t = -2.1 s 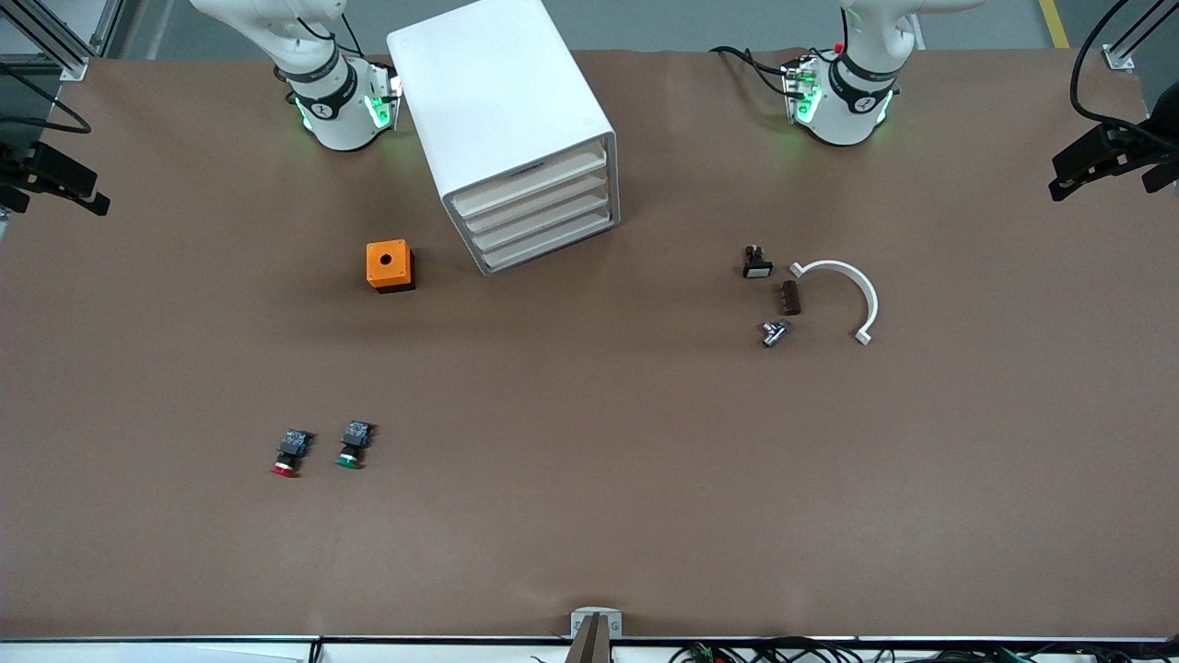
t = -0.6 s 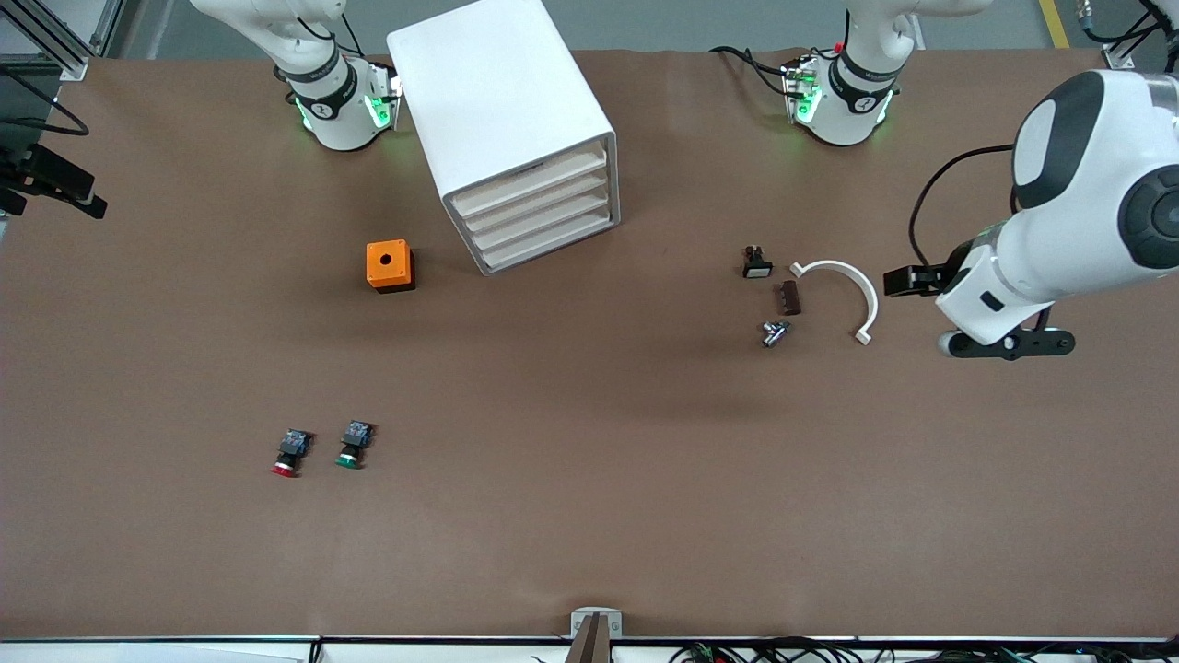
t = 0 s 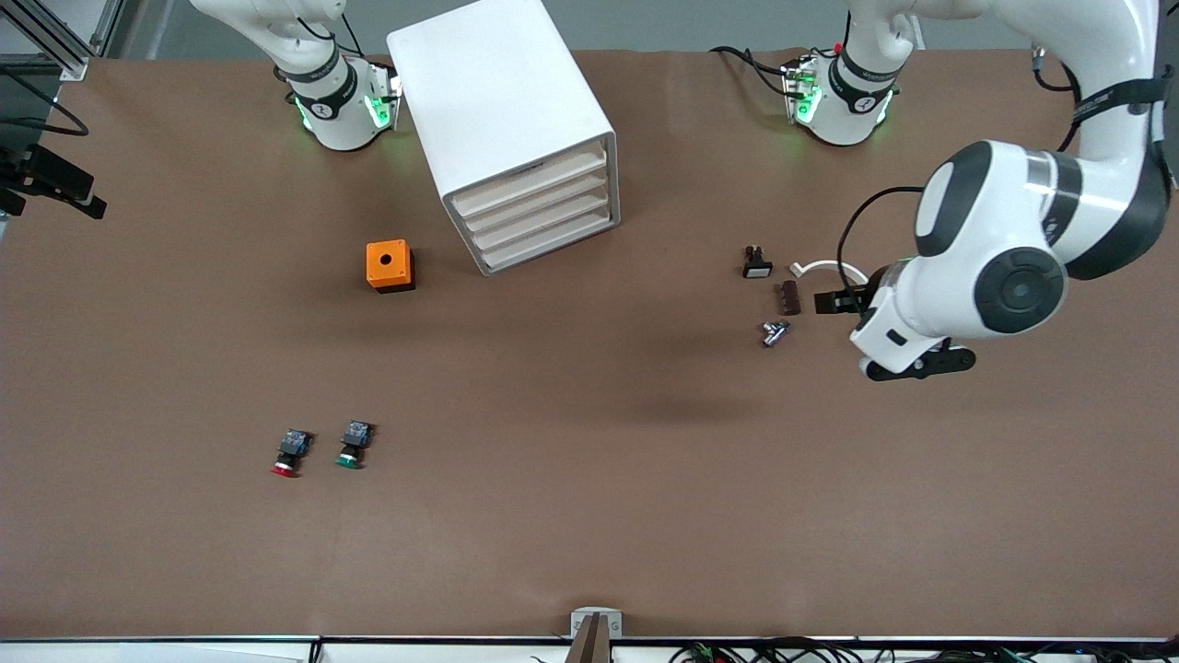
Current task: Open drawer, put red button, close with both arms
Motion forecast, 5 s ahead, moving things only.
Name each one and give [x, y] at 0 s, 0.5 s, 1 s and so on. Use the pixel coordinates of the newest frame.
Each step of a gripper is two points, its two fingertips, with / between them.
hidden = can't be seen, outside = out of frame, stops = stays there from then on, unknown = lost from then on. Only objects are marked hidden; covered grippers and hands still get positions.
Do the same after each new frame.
white drawer: [512, 151] [512, 151] [512, 151] [512, 151] [512, 151] [512, 151] [512, 151] [512, 151] [512, 151] [521, 169] [533, 194]
robot's left gripper: [827, 302]/[888, 293] [764, 304]/[816, 277] [707, 307]/[741, 262] [674, 315]/[686, 263] [652, 311]/[654, 261] [626, 293]/[623, 245] [589, 270]/[582, 231] [559, 235]/[550, 205] [541, 211]/[535, 190] [545, 215]/[543, 210] [573, 265]/[571, 259]
robot's right gripper: [24, 209]/[100, 212] [18, 211]/[96, 214] [14, 215]/[92, 218] [14, 215]/[92, 218] [16, 215]/[94, 218] [14, 214]/[92, 218] [19, 223]/[96, 226] [76, 280]/[143, 284] [104, 336]/[167, 342] [188, 389]/[241, 402] [233, 426]/[280, 441]

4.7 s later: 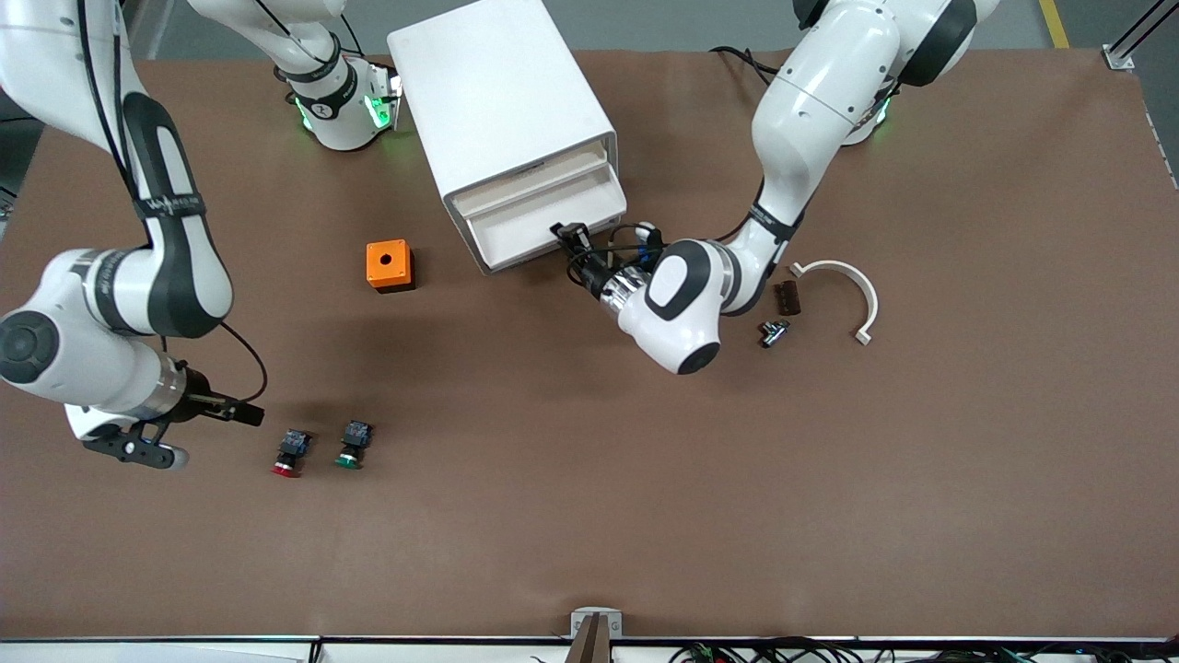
red push button: [291, 453] [291, 453] [291, 453] [290, 453] [288, 453] [316, 424] [367, 373] [418, 321] [465, 269] [517, 242] [550, 240]
white drawer: [527, 180] [536, 200] [545, 220] stops
robot's left gripper: [554, 232]/[552, 226] [579, 276]/[577, 269] [603, 319]/[599, 284] [672, 356]/[667, 307] [734, 350]/[738, 293] [788, 365]/[808, 308] [831, 373]/[861, 320] [855, 362]/[902, 319] [856, 350]/[904, 310] [858, 337]/[911, 306] [859, 336]/[912, 306]
robot's right gripper: [204, 405]/[255, 419] [255, 428]/[300, 445] [264, 432]/[307, 450] [267, 432]/[309, 450] [273, 434]/[307, 449] [283, 440]/[301, 448] [322, 396]/[340, 409] [411, 304]/[430, 322] [474, 247]/[489, 265] [532, 222]/[543, 240] [563, 224]/[572, 242]

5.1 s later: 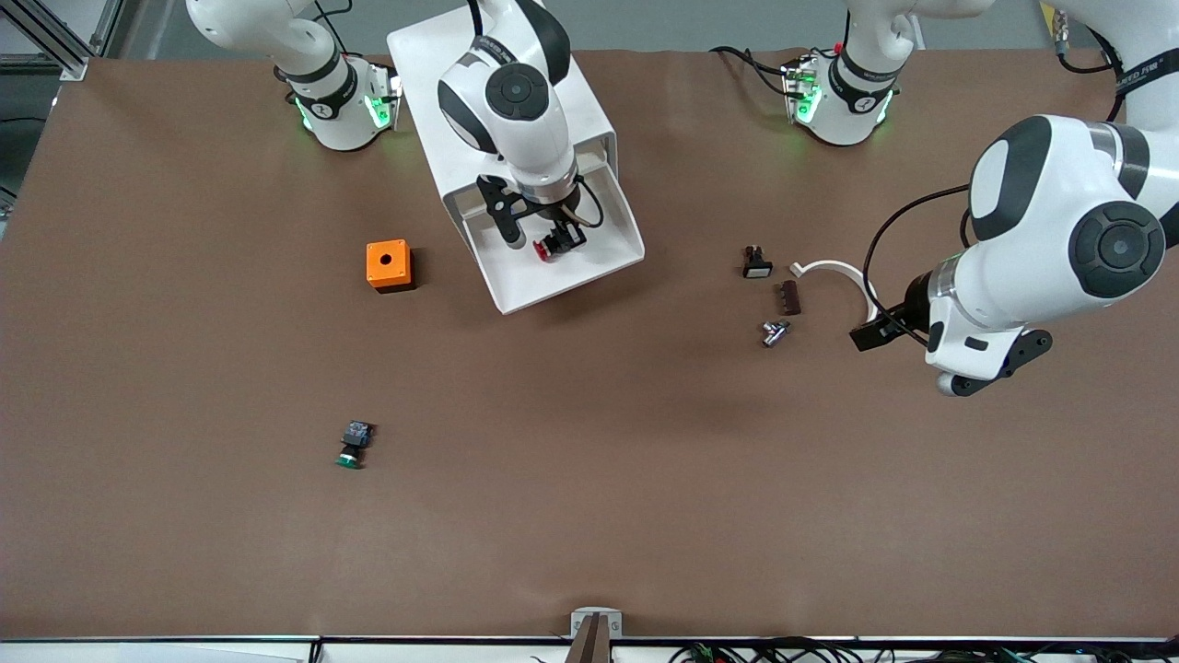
white drawer: [547, 225] [547, 225] [547, 225] [547, 225] [547, 224] [541, 213] [530, 189] [518, 165] [512, 151] stops
robot's left gripper: [858, 336]/[912, 306] [848, 339]/[901, 310] [763, 345]/[817, 323] [671, 338]/[721, 320] [599, 312]/[645, 291] [567, 285]/[611, 261] [537, 240]/[578, 215] [535, 233]/[574, 205] [616, 319]/[655, 282] [752, 331]/[802, 294] [889, 298]/[952, 265]
robot's right gripper: [564, 226]/[573, 244] [566, 227]/[576, 248] [562, 223]/[587, 265] [476, 247]/[515, 289] [322, 278]/[377, 308] [167, 288]/[236, 299] [75, 292]/[146, 293] [69, 293]/[140, 293] [61, 275]/[134, 275] [40, 241]/[116, 241] [35, 235]/[113, 233]

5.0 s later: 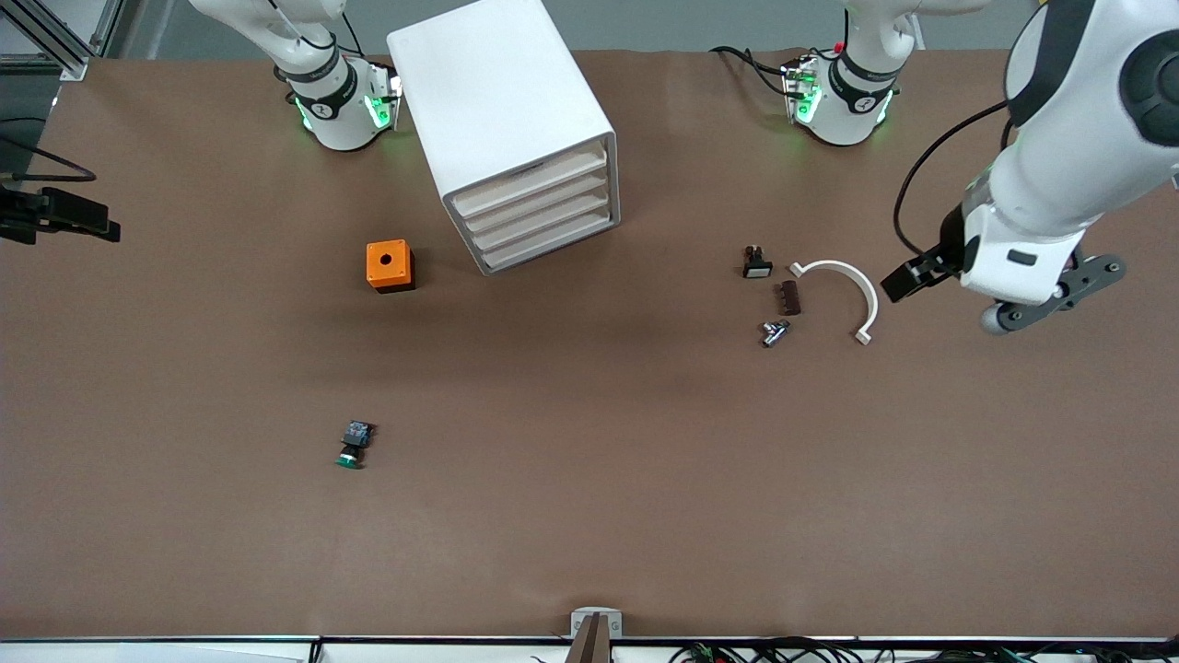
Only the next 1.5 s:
robot's left gripper: [895, 294]/[958, 262] [969, 232]/[1044, 214] [1008, 210]/[1088, 202] [1011, 209]/[1092, 204]

